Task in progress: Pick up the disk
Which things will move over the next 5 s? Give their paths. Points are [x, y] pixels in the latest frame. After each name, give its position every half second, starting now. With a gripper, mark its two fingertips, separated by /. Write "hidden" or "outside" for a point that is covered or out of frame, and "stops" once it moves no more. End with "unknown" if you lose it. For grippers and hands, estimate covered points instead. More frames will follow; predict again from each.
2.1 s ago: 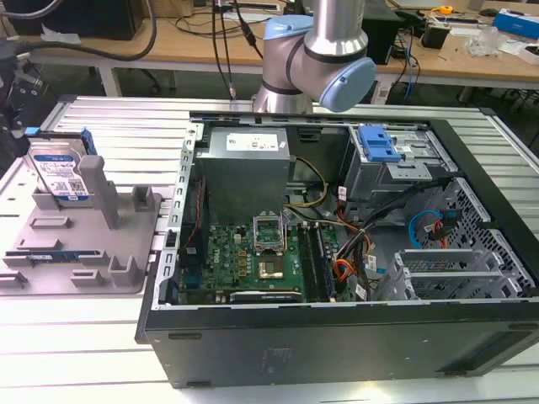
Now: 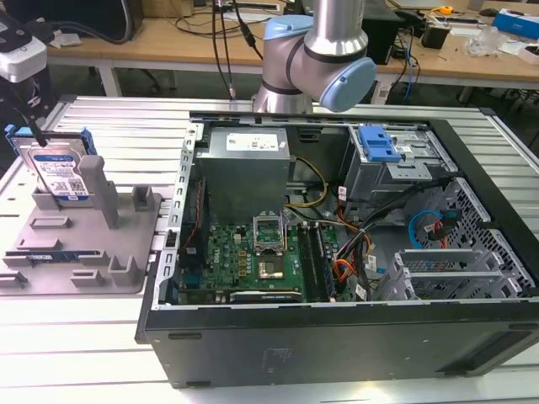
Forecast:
black two-finger gripper: [44, 146]/[36, 127] [43, 144]/[36, 127] [41, 143]/[35, 127] [39, 142]/[34, 127] [37, 141]/[34, 127] [34, 141]/[33, 127] [33, 141]/[32, 127] [28, 143]/[32, 123] [21, 145]/[31, 115] [14, 147]/[30, 108] [6, 140]/[29, 99]

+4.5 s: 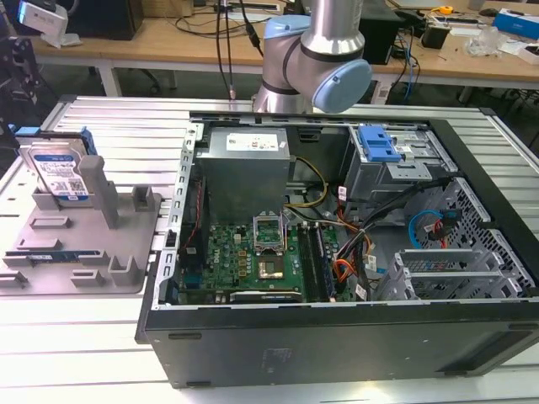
black two-finger gripper: [14, 147]/[30, 108] [6, 140]/[29, 99] [1, 136]/[25, 94] [0, 135]/[23, 93] [0, 137]/[23, 95] [6, 140]/[26, 100] [12, 143]/[31, 107] [19, 147]/[35, 114] [25, 150]/[39, 121] [29, 152]/[41, 128] [31, 154]/[42, 131]

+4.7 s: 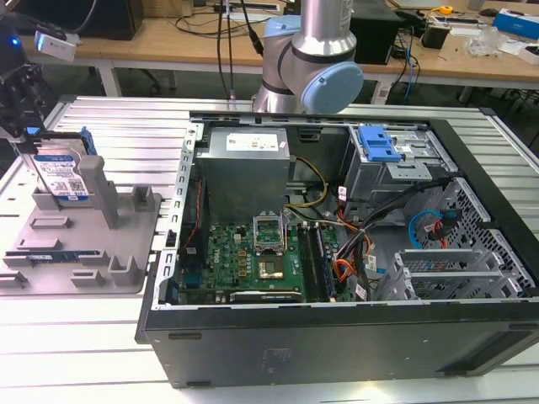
hard disk in blue caddy: [59, 167] [59, 167] [59, 167] [59, 167] [59, 167] [58, 166] [58, 163] [57, 161] [55, 155] [47, 136] [38, 116]
black two-finger gripper: [30, 153]/[41, 130] [32, 154]/[42, 131] [33, 156]/[42, 134] [34, 157]/[41, 138] [35, 157]/[39, 144] [35, 155]/[38, 143] [34, 153]/[37, 141] [33, 150]/[36, 139] [30, 144]/[33, 133] [21, 121]/[23, 110] [11, 98]/[12, 88]

